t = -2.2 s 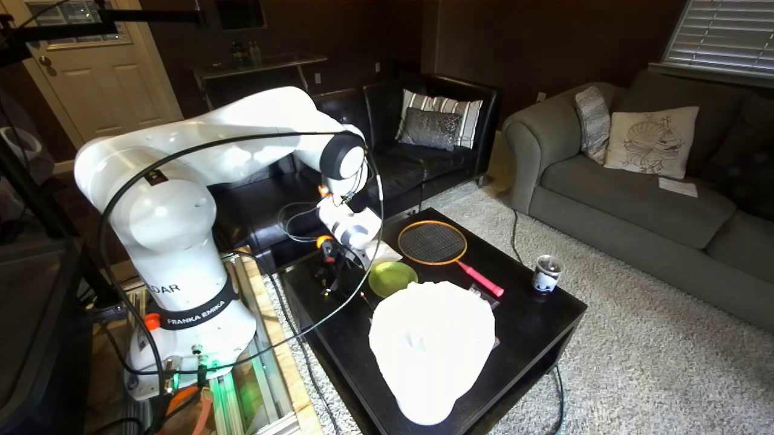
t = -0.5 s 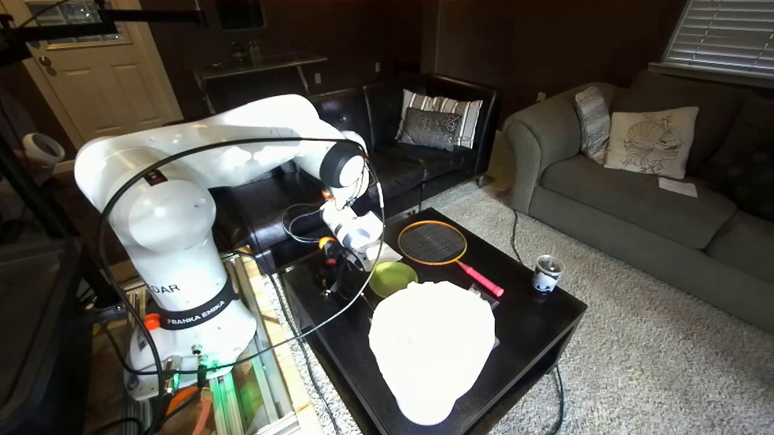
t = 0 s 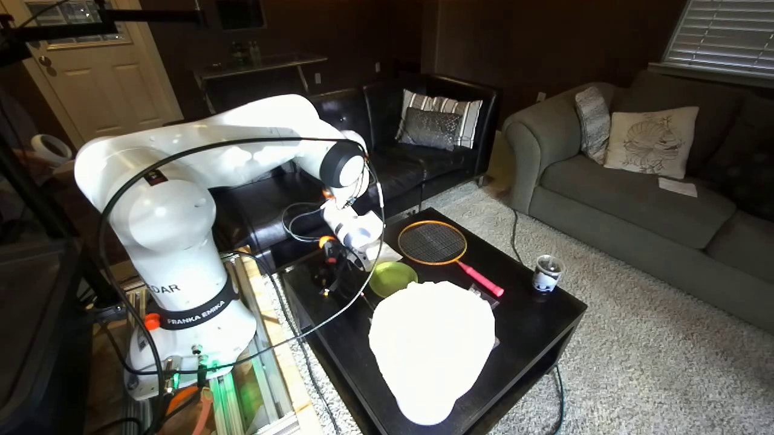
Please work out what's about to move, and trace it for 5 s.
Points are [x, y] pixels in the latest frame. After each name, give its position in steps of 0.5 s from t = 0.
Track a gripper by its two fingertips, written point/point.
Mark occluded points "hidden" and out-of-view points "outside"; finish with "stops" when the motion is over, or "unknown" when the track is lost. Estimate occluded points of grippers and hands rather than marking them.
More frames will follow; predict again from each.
gripper: [323, 294]/[319, 279] [323, 293]/[319, 277] [326, 292]/[322, 276] [327, 293]/[323, 276] [328, 293]/[322, 276] [329, 293]/[321, 277] [329, 293]/[321, 280] [330, 291]/[322, 278] [331, 290]/[321, 277] [340, 286]/[327, 275] [353, 284]/[338, 274]

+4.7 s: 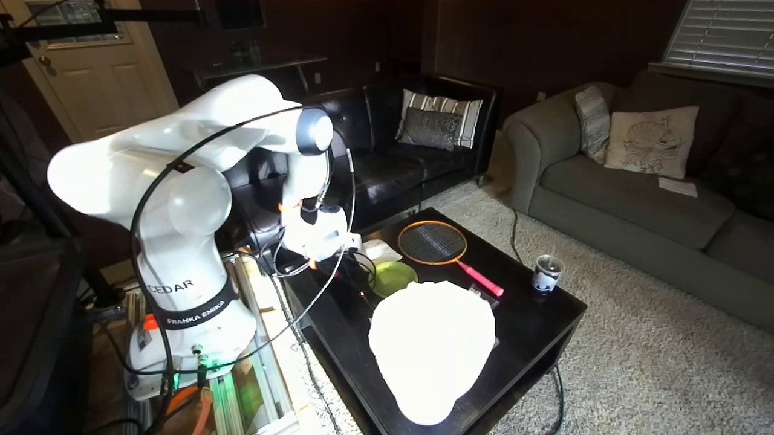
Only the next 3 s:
gripper: [350, 283]/[336, 274] [355, 284]/[338, 274] [352, 275]/[335, 264] [354, 262]/[337, 250] [354, 252]/[338, 240] [348, 249]/[333, 236] [345, 247]/[330, 235]

